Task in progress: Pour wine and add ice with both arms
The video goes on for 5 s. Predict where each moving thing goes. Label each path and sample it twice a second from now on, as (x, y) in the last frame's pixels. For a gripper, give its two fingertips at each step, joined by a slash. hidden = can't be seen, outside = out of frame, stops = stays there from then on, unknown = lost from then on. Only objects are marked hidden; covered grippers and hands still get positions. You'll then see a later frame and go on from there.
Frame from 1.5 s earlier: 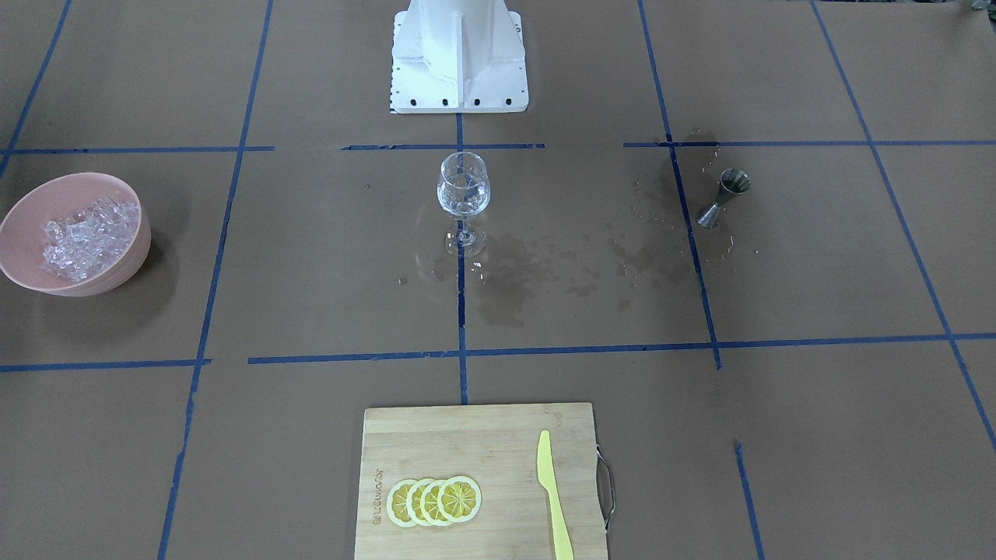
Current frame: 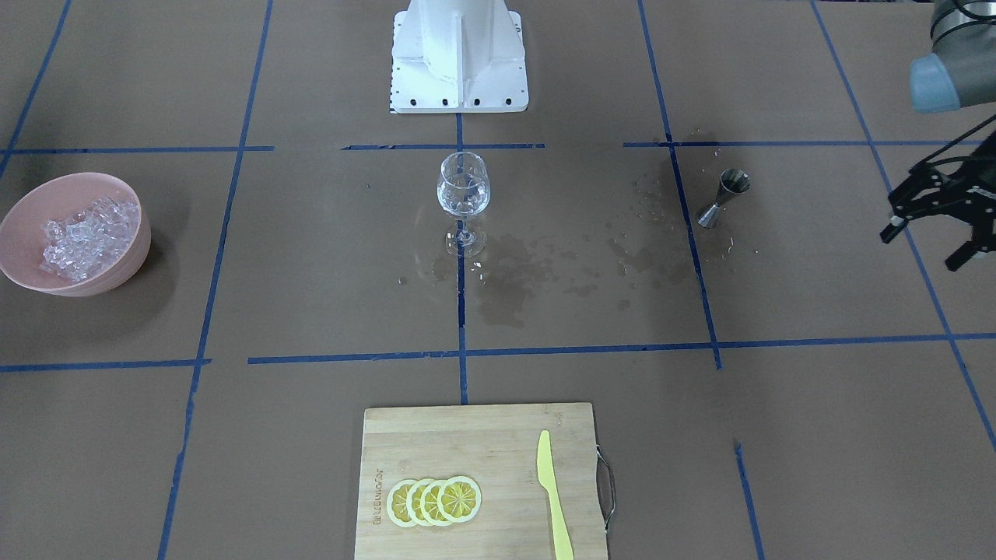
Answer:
robot's left gripper: (930, 263)/(871, 237) (830, 220)/(776, 195) (787, 195)/(732, 180) (775, 181)/(721, 169) (769, 178)/(715, 168) (763, 182)/(710, 173) (749, 193)/(699, 184) (744, 203)/(695, 195) (757, 205)/(708, 198) (748, 210)/(699, 203) (742, 212)/(700, 207)

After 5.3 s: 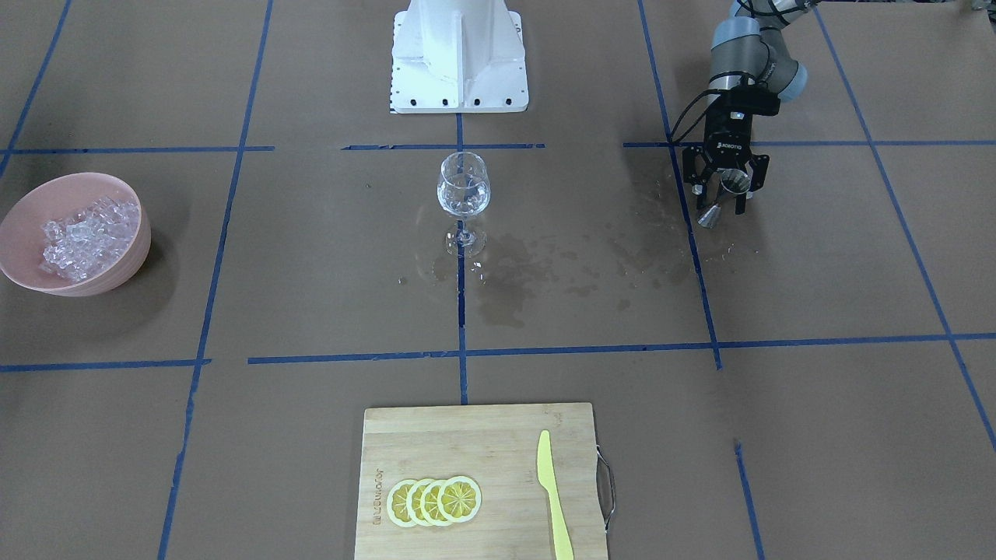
steel jigger: (724, 198) (716, 189) (708, 181) (690, 173) (645, 167) (601, 162) (577, 163) (553, 164) (538, 166) (528, 168) (518, 171)
robot's left gripper: (738, 214)/(702, 209) (727, 215)/(714, 214) (718, 204)/(706, 203) (693, 191)/(680, 189) (657, 188)/(644, 185) (605, 183)/(592, 180) (577, 181)/(564, 180) (555, 186)/(542, 185) (545, 188)/(532, 188) (533, 190)/(521, 190) (525, 189)/(515, 191)
robot's right gripper: outside outside outside outside (27, 240)/outside (53, 247)/outside stops

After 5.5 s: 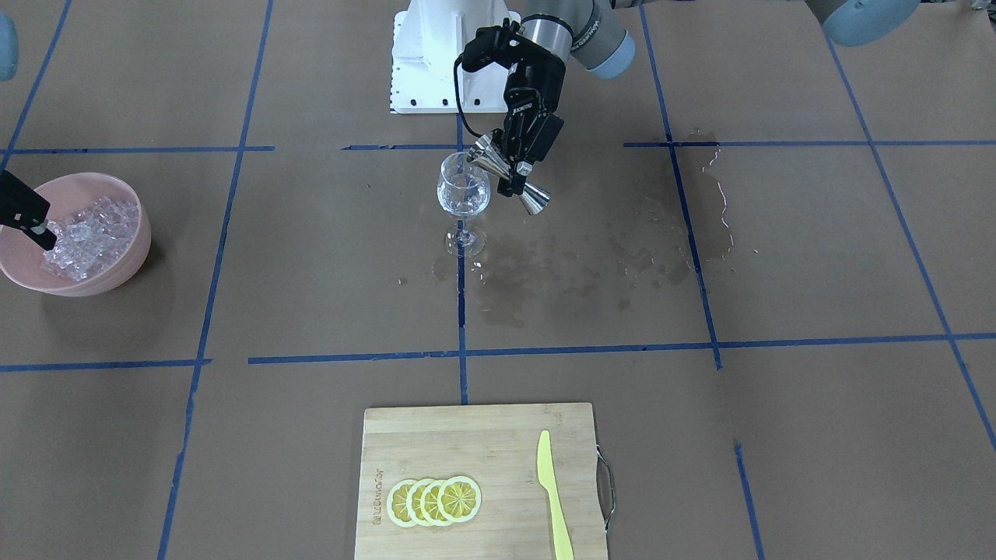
steel jigger: (509, 174) (508, 175) (508, 175) (507, 176) (507, 176) (511, 174) (522, 167) (600, 179) (708, 201) (746, 212) (763, 220)
robot's left gripper: (515, 194)/(507, 196) (513, 194)/(506, 197) (512, 193)/(508, 197) (511, 192)/(510, 196) (512, 194)/(512, 198) (512, 188)/(512, 192) (533, 183)/(525, 185) (631, 193)/(617, 193) (716, 223)/(701, 221) (787, 233)/(774, 230) (788, 241)/(776, 238)
robot's right gripper: (50, 246)/outside (51, 246)/outside (51, 244)/outside (52, 244)/outside (52, 244)/outside (52, 244)/outside (53, 247)/outside (72, 244)/(2, 255) (82, 226)/(18, 239) (94, 217)/(34, 230) (100, 218)/(39, 231)

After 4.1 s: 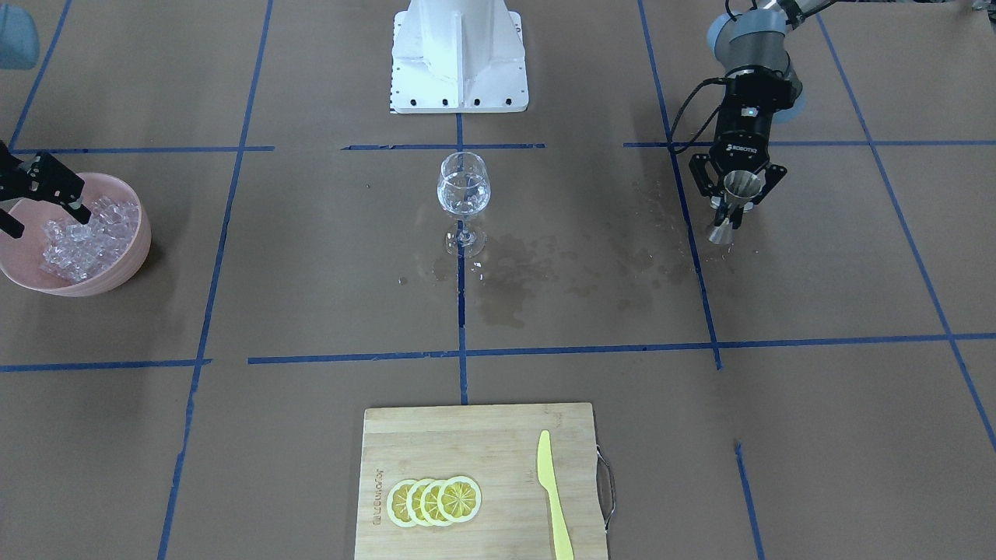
steel jigger: (733, 205) (750, 214) (767, 222) (771, 227) (764, 226) stops
robot's left gripper: (733, 227)/(718, 224) (793, 234)/(780, 231) (784, 243)/(772, 241) (769, 246)/(757, 244) (761, 244)/(749, 241) (758, 243)/(747, 240) (758, 243)/(743, 239) (774, 239)/(727, 226) (778, 231)/(729, 215) (783, 214)/(736, 196) (786, 203)/(740, 184)
robot's right gripper: (86, 222)/(24, 235) (96, 216)/(35, 229) (101, 218)/(40, 231) (103, 218)/(41, 230) (103, 218)/(42, 230) (109, 216)/(49, 228) stops

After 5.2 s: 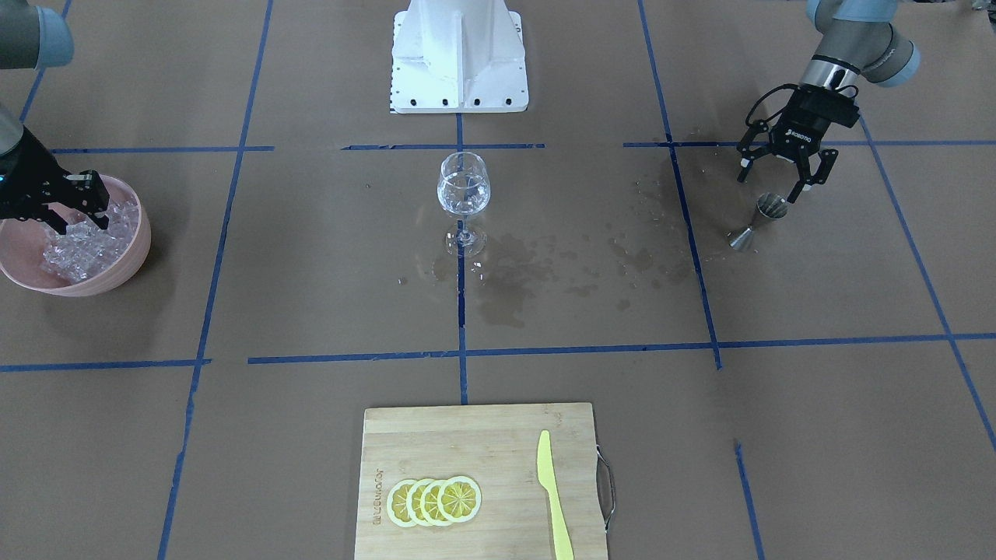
clear ice cube: (81, 224) (80, 224) (79, 223) (72, 215) (107, 207) (196, 201) (274, 187) (348, 172) (423, 157) (451, 173) (462, 194)
robot's left gripper: (787, 202)/(741, 183) (793, 199)/(746, 180) (825, 184)/(777, 166) (858, 173)/(807, 157) (873, 169)/(824, 149) (920, 192)/(867, 171) (942, 230)/(887, 211) (944, 244)/(884, 229) stops
robot's right gripper: (107, 227)/(65, 232) (96, 231)/(77, 234) (93, 223)/(76, 225) (85, 211)/(68, 214) (112, 212)/(94, 216) (208, 203)/(190, 206) (336, 171)/(318, 173) (414, 150)/(397, 153) (451, 152)/(433, 154) (469, 160)/(451, 162) (487, 165)/(444, 168)

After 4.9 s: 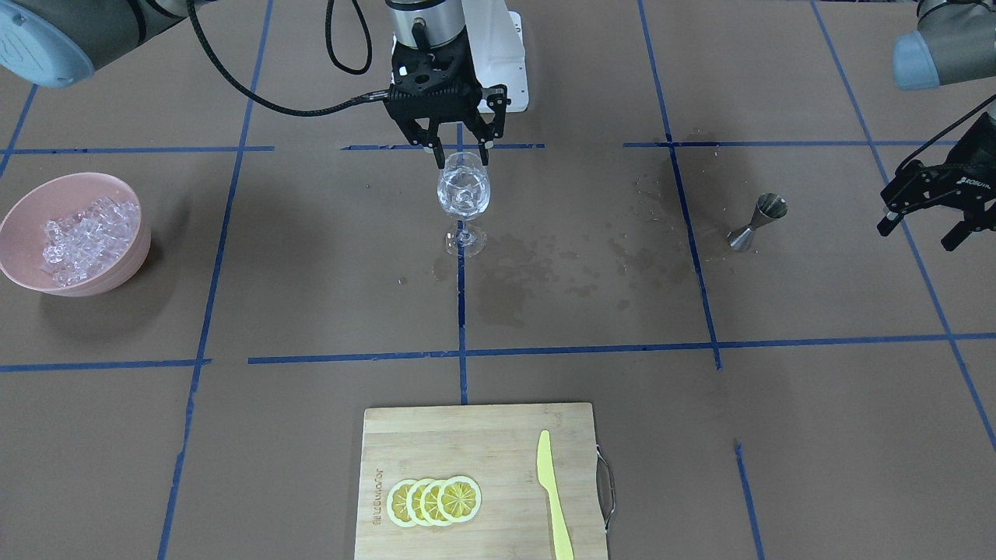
robot's left gripper: (945, 246)/(885, 232) (943, 246)/(884, 232) (962, 250)/(898, 238) outside outside outside outside outside outside outside outside
robot's right gripper: (484, 166)/(448, 169) (476, 159)/(412, 163) (362, 191)/(293, 195) (158, 231)/(75, 242) outside outside outside outside outside outside outside

